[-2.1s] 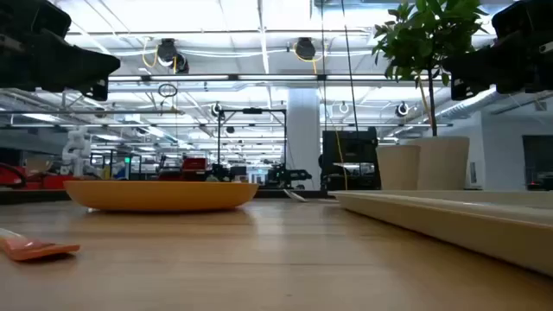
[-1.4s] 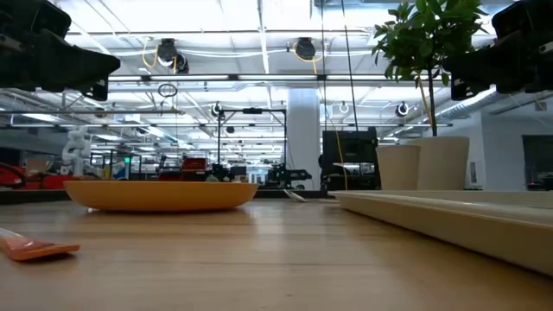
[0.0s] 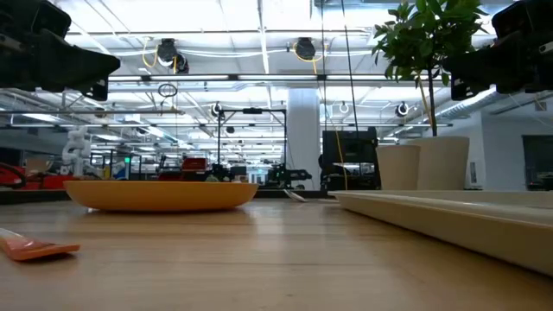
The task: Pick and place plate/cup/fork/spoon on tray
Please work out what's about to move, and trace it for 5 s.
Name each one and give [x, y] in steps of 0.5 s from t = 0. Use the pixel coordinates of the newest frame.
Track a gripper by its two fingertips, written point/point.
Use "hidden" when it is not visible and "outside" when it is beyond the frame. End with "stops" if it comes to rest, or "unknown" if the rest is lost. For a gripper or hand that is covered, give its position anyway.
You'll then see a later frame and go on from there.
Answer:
robot's left gripper: [117, 65]/[113, 63] [117, 65]/[113, 63] [117, 65]/[113, 63] [117, 62]/[114, 60] [121, 59]/[118, 57] [125, 38]/[123, 35] [137, 6]/[134, 1] outside [248, 45]/[247, 43] stops
robot's right gripper: [447, 71]/[447, 71] [447, 69]/[447, 69] [440, 6]/[440, 6] outside [387, 21]/[387, 21] [389, 92]/[389, 92] [391, 118]/[391, 118] [396, 122]/[396, 122] [406, 132]/[405, 132] [404, 140]/[399, 137] [404, 146]/[401, 144]

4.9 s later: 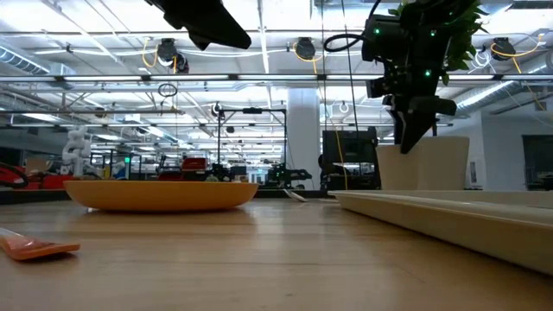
beige cup: [398, 172] [393, 166] [380, 138] [377, 126] [378, 159] [368, 161] stops
orange plate: [161, 195] [161, 195] [161, 195] [161, 195] [161, 195] [161, 195] [161, 195] [161, 195] [161, 195] [166, 195] [177, 195]
robot's left gripper: [251, 46]/[250, 44] [257, 37]/[256, 35] [257, 36]/[256, 34] [260, 32]/[259, 29] [256, 24]/[255, 21] [252, 16]/[251, 13] [251, 14]/[250, 10] [233, 90]/[228, 82] [195, 166]/[187, 173] [186, 194]/[181, 200] [167, 201]/[167, 202]
robot's right gripper: [405, 146]/[400, 144] [403, 145]/[402, 145] [386, 103]/[386, 103] [390, 85]/[390, 85] [390, 125]/[389, 125] [378, 126]/[377, 126] [371, 102]/[368, 105] [407, 16]/[397, 27] outside outside outside

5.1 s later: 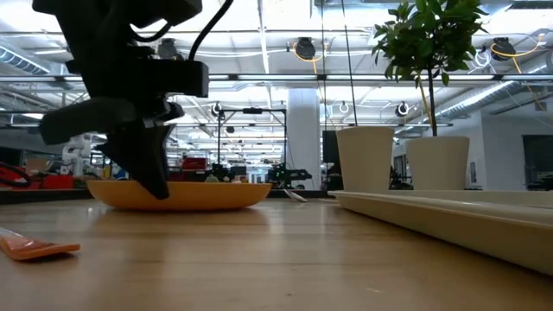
orange plate: [179, 195] [211, 106] [301, 10] [398, 34] [430, 93] [461, 152] [480, 189] stops
robot's left gripper: [162, 200]/[161, 200] [198, 81]/[198, 81] outside outside outside outside [503, 187]/[504, 191] [519, 169]/[528, 182] [517, 16]/outside [214, 21]/[184, 1] [51, 161]/outside

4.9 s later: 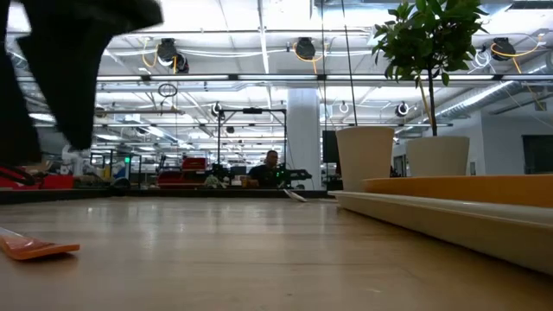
fork with orange handle: [19, 243] [19, 243] [19, 243] [72, 150] [126, 56] [210, 8] [368, 23] [507, 90] [532, 163] [536, 180] hidden
robot's left gripper: [73, 155]/[20, 170] [18, 161]/outside outside outside [113, 99]/[111, 99] outside outside outside outside outside outside

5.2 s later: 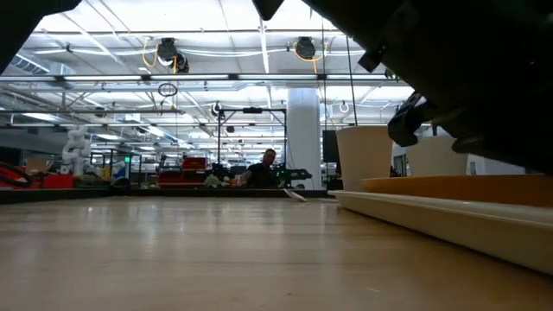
robot's left gripper: outside outside outside [356, 42]/[358, 40] [313, 134]/[313, 136] [310, 153]/[309, 154] [305, 168]/[305, 169] [270, 156]/[269, 155] [239, 143]/[237, 142] [240, 140]/[238, 139] [247, 135]/[246, 134]
robot's right gripper: outside outside outside outside outside [385, 28]/[385, 28] [369, 68]/[369, 68] [361, 134]/[361, 134] [348, 174]/[349, 175] [345, 186]/[346, 187] [351, 192]/[351, 193]

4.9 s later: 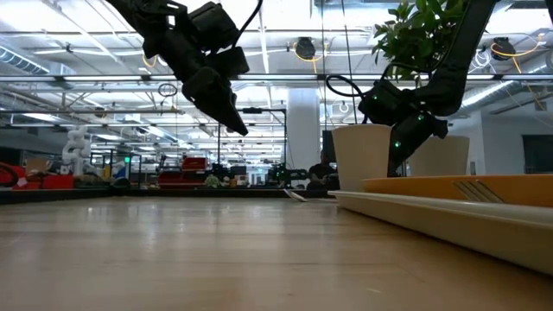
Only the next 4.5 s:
robot's left gripper: [247, 134]/[245, 134] [247, 135]/[245, 134] [252, 131]/[251, 130] [288, 137]/[288, 138] [289, 136]/[289, 137] [291, 134]/[291, 134] [297, 125]/[297, 126] stops
robot's right gripper: [350, 191]/[350, 191] [356, 196]/[357, 196] [358, 196]/[358, 196] [359, 188]/[359, 188] [346, 176]/[346, 175] [345, 185]/[345, 185] [347, 201]/[347, 200] [347, 196]/[347, 196] [348, 186]/[347, 186] [346, 184]/[346, 184]

